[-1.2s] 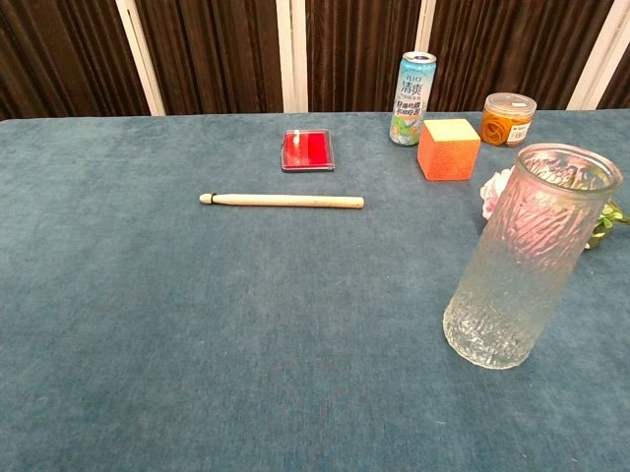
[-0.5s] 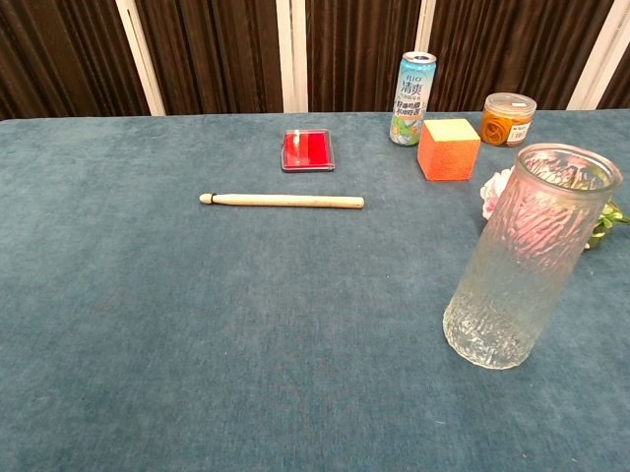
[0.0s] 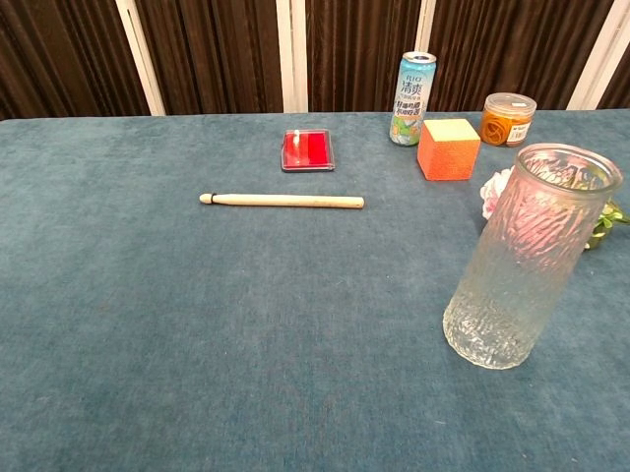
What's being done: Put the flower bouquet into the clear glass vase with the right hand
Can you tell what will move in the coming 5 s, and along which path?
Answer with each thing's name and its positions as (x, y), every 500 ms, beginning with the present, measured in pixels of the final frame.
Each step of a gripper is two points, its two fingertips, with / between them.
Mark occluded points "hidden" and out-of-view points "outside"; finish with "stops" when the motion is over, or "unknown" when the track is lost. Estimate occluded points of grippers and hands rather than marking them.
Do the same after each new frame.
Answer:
pink flower bouquet: (561, 210) (561, 210) (561, 210) (561, 211) (562, 215) (568, 144) (576, 54) (615, 5) (620, 7) (624, 25) (626, 87)
right gripper: outside outside (587, 228)/(541, 146) (562, 220)/(541, 175) (551, 210)/(542, 192) (553, 149)/(546, 135) (557, 77)/(551, 62) outside outside outside outside

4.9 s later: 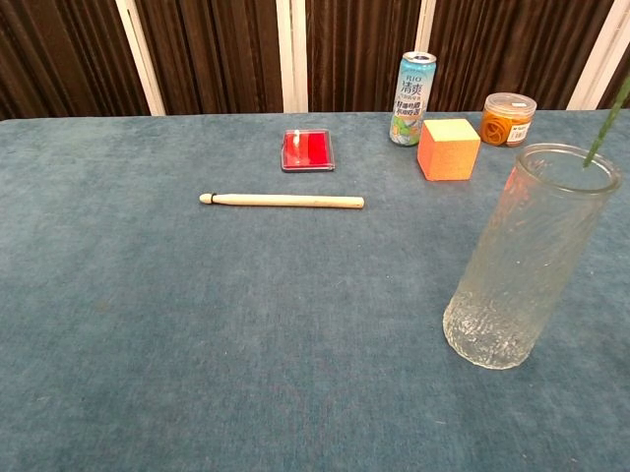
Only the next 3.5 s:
pink flower bouquet: (626, 84) (625, 98) (609, 72) (576, 90) (547, 100) stops

